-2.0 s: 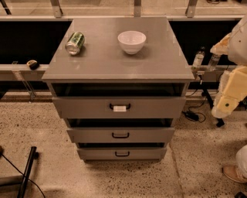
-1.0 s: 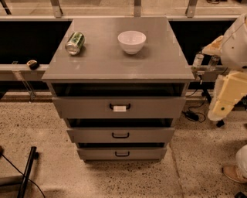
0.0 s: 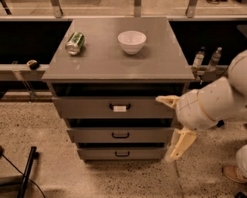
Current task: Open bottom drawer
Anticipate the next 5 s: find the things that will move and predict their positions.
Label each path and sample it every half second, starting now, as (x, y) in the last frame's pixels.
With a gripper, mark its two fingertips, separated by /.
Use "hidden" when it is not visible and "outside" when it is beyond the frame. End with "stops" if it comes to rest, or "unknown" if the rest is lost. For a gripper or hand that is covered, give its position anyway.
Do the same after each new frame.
white robot gripper with yellow fingers: (156, 99)/(167, 160) (151, 103)/(166, 163) (146, 118)/(158, 172) (141, 130)/(152, 179) (141, 134)/(149, 181) (142, 139)/(146, 182) (140, 141)/(144, 180) (140, 145)/(143, 182) (139, 149)/(144, 183) (140, 148)/(144, 181) (142, 145)/(145, 176)

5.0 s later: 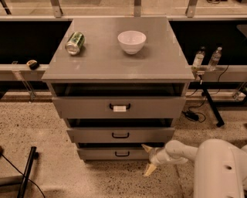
grey drawer with black handle: (122, 152) (122, 152) (122, 152) (122, 152) (122, 152) (122, 153) (122, 155) (122, 158) (122, 160) (122, 164) (122, 166)
white robot gripper with yellow fingers: (142, 145)/(145, 176) (144, 143)/(145, 171) (146, 144)/(146, 167) (146, 145)/(145, 164) (146, 145)/(144, 160) (145, 148)/(144, 161) (144, 151)/(143, 163) (144, 156)/(144, 171) (144, 162)/(145, 179) (145, 168)/(146, 189) (144, 164)/(147, 193)

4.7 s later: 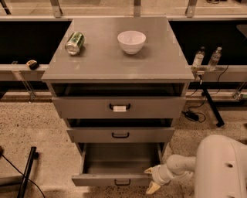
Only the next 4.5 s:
grey drawer with black handle: (122, 166) (122, 166) (122, 167) (122, 167) (122, 167) (122, 168) (122, 170) (122, 172) stops
white robot gripper with yellow fingers: (144, 172)/(147, 193) (144, 161)/(148, 193) (143, 158)/(147, 186) (143, 160)/(145, 175) (143, 162)/(143, 165) (143, 168)/(143, 171) (143, 175)/(143, 178) (142, 181)/(142, 184) (141, 183)/(142, 185) (142, 183)/(142, 186)

